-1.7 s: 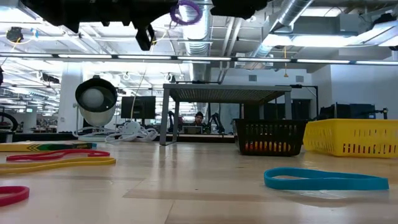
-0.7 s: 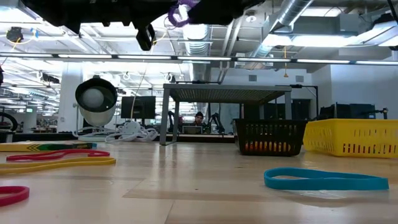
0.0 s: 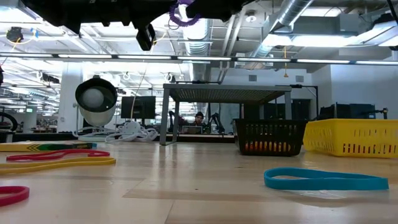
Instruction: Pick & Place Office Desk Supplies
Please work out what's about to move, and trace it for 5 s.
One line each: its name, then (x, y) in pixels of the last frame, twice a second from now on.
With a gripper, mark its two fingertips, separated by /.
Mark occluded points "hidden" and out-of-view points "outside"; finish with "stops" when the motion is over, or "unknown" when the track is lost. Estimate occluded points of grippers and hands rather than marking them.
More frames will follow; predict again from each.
purple spiral hair tie: (185, 12) (193, 13) (201, 14) (247, 35) (280, 71) (274, 99) (273, 113) (272, 125) (270, 133) stops
robot's left gripper: (177, 2)/(177, 2) (177, 4)/(176, 1) (179, 9)/outside outside (172, 25)/(168, 14) (174, 34)/(170, 22) (176, 51)/(173, 40) (172, 65)/(170, 56) (170, 68)/(168, 58) stops
robot's right gripper: (187, 12)/(187, 15) (188, 16)/(188, 16) (195, 11)/(195, 11) (252, 32)/(252, 32) (280, 73)/(280, 73) (277, 104)/(277, 104) (273, 125)/(273, 125) (271, 122)/(271, 125) (267, 118)/(267, 128) (272, 35)/(263, 59) outside/(268, 7)

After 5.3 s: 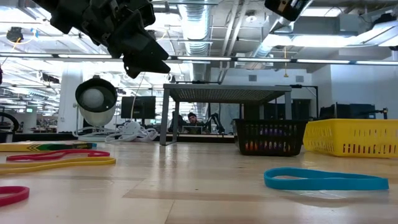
blue rubber band: (326, 179) (326, 179) (326, 179) (326, 179) (326, 179) (324, 178) (316, 170) (320, 173) (326, 176) stops
robot's right gripper: outside (315, 52)/(299, 70) (352, 136)/(332, 144) (339, 161)/(325, 163) (351, 162)/(336, 163) (339, 191)/(327, 188) (325, 189)/(325, 189) (314, 143)/(314, 143) (315, 116)/(314, 116) (312, 150)/(301, 153) (309, 199)/(303, 192)

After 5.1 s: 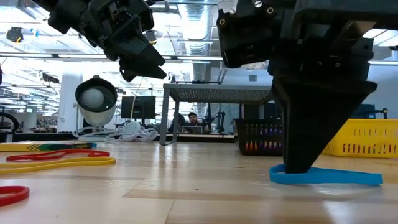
blue rubber band: (326, 176) (325, 131) (324, 87) (331, 43) (341, 65) (333, 93) hidden hidden hidden hidden hidden
robot's left gripper: (165, 76)/(163, 64) (165, 76)/(163, 64) (164, 77)/(163, 65) (172, 65)/(170, 52) (184, 41)/(181, 27) (186, 53)/(187, 43) (186, 54)/(187, 44) (185, 57)/(186, 48) stops
robot's right gripper: (302, 194)/(300, 192) (301, 172)/(301, 172) (304, 105)/(304, 105) (315, 38)/(315, 38) (331, 60)/(331, 60) (327, 96)/(327, 96) (330, 115)/(330, 115) (333, 113)/(335, 116) (332, 121)/(338, 127) (336, 120)/(339, 124) (312, 102)/(314, 108)

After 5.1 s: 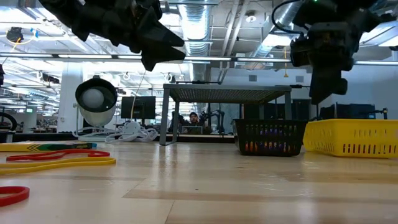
blue rubber band: (83, 146) (83, 146) (83, 146) (83, 146) (83, 146) (82, 146) (80, 145) (84, 136) (109, 105) (157, 49) (185, 19)
robot's left gripper: (184, 55)/(183, 44) (146, 75)/(146, 69) (97, 94)/(94, 94) (89, 127)/(82, 130) (89, 136)/(81, 139) (83, 146)/(74, 150) (83, 148)/(82, 148) (93, 135)/(93, 135) (111, 95)/(111, 95) (165, 27)/(165, 27) (188, 7)/(188, 7)
robot's right gripper: (311, 99)/(312, 105) (295, 90)/(296, 97) (270, 49)/(268, 59) (272, 43)/(269, 53) (270, 43)/(267, 53) (266, 44)/(264, 54) (265, 37)/(262, 46) (263, 40)/(261, 48) (257, 28)/(255, 37) (236, 20)/(233, 33) outside/(214, 17)

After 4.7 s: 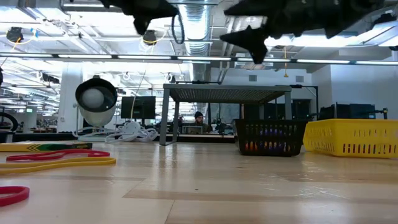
blue rubber band: (178, 26) (189, 15) (201, 7) (207, 6) (203, 5) hidden hidden hidden (249, 4) (287, 30) (330, 75)
robot's left gripper: (178, 12)/(178, 12) (192, 3)/(192, 3) outside outside outside outside outside outside outside outside (174, 6)/outside
robot's right gripper: (224, 14)/(220, 38) outside/(211, 8) outside/(209, 10) outside/(207, 12) (177, 5)/(177, 18) (185, 2)/(185, 3) (190, 8)/(190, 8) outside (222, 1)/(222, 1) (298, 42)/(298, 42) (342, 96)/(342, 96)

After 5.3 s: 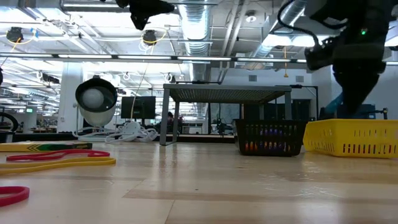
red rubber band: (58, 155) (58, 155) (58, 155) (58, 155) (58, 155) (58, 155) (58, 155) (63, 155) (88, 126) (142, 53) (177, 3)
robot's left gripper: (174, 9)/outside (170, 29)/(169, 18) (169, 30)/(167, 18) (146, 55)/(139, 41) (101, 120)/(88, 116) (99, 140)/(77, 139) (103, 156)/(82, 161) (99, 158)/(97, 159) (114, 122)/(114, 122) (165, 18)/(165, 18) outside
robot's right gripper: (347, 118)/(347, 118) (344, 122)/(346, 123) (345, 123)/(349, 124) (320, 77)/(321, 88) (295, 39)/(293, 54) (292, 46)/(290, 60) (292, 48)/(290, 61) (292, 45)/(289, 60) (290, 43)/(286, 58) outside outside

